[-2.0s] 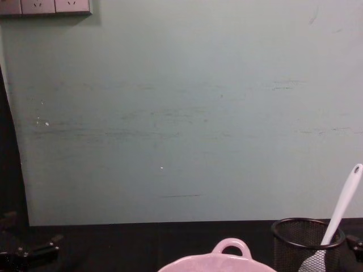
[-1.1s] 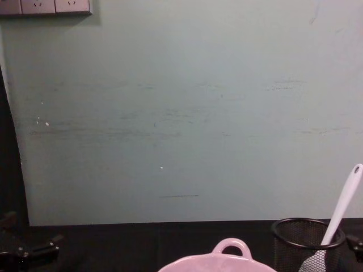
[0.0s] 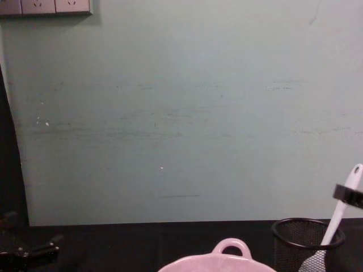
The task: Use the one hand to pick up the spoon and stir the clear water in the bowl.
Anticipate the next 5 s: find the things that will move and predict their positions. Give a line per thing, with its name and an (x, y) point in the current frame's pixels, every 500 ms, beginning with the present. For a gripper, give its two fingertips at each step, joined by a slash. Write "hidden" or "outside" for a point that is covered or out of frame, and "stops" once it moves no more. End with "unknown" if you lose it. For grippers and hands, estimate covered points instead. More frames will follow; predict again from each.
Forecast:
white silicone spatula: (328, 238) (328, 238) (328, 238) (328, 235) (324, 202) (322, 149) (323, 138) (300, 146) (249, 193) (223, 241) (226, 234)
robot's right gripper: (338, 191)/outside (325, 163)/(355, 184) (336, 168)/(354, 184) (343, 172)/(348, 175) (334, 132)/(338, 134) (321, 65)/(326, 66) (321, 63)/(326, 63) (318, 65)/(323, 65) (226, 110)/(231, 109) (202, 172)/(206, 169) (179, 173)/(183, 172)

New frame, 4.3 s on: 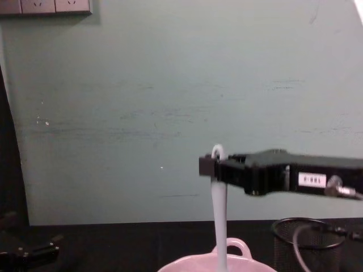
white silicone spatula: (221, 244) (225, 237) (228, 230) (234, 228) (228, 245) (199, 251) (206, 237) (241, 228) (205, 257) (186, 244) (225, 229)
robot's right gripper: (203, 165)/(207, 163) (191, 174)/(195, 172) (186, 169)/(190, 167) (230, 153)/(234, 151) (215, 171)/(219, 169) (176, 171)/(180, 169) (196, 161)/(200, 160) (230, 156)/(234, 155) (191, 175)/(196, 172) (166, 165)/(171, 163) (216, 158)/(221, 156)

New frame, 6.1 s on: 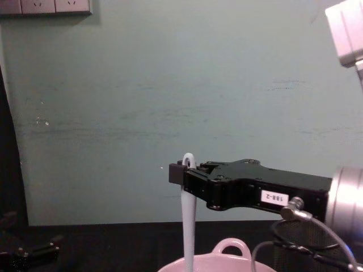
white silicone spatula: (189, 254) (199, 237) (237, 231) (219, 249) (208, 259) (228, 246) (247, 233) (226, 251) (200, 259) (209, 239) (240, 233)
robot's right gripper: (173, 171)/(179, 169) (191, 163)/(196, 162) (236, 158)/(241, 157) (210, 174)/(215, 171) (174, 176)/(179, 174) (208, 168)/(213, 167) (243, 158)/(248, 157) (218, 176)/(223, 174) (178, 178)/(183, 176) (198, 162)/(203, 161) (237, 159)/(242, 158)

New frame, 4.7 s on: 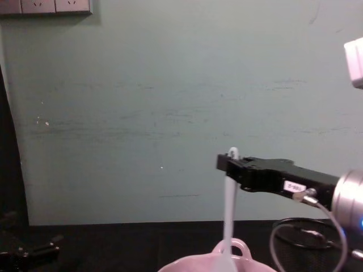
white silicone spatula: (228, 232) (248, 234) (213, 251) (193, 249) (215, 242) (246, 240) (209, 265) (202, 233) (239, 154) (292, 147) (303, 193)
robot's right gripper: (221, 160)/(225, 159) (237, 160)/(242, 158) (192, 173)/(197, 171) (171, 170)/(176, 168) (220, 162)/(225, 160) (233, 164)/(238, 162) (190, 180)/(196, 178) (184, 157)/(190, 155) (222, 68)/(228, 66) (283, 77)/(288, 75) (294, 122)/(299, 121)

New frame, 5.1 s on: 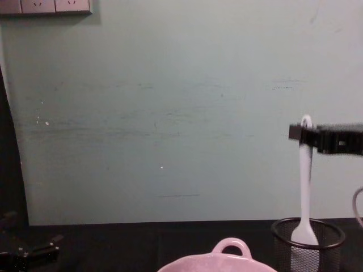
white silicone spatula: (305, 202) (309, 223) (310, 222) (308, 221) (312, 230) (320, 237) (324, 239) stops
robot's right gripper: (294, 131)/(298, 131) (305, 160)/(310, 161) (314, 150)/(318, 151) (311, 147)/(316, 148) (317, 159)/(322, 161) (329, 162)/(349, 170) (336, 167)/outside outside outside outside (361, 241)/outside

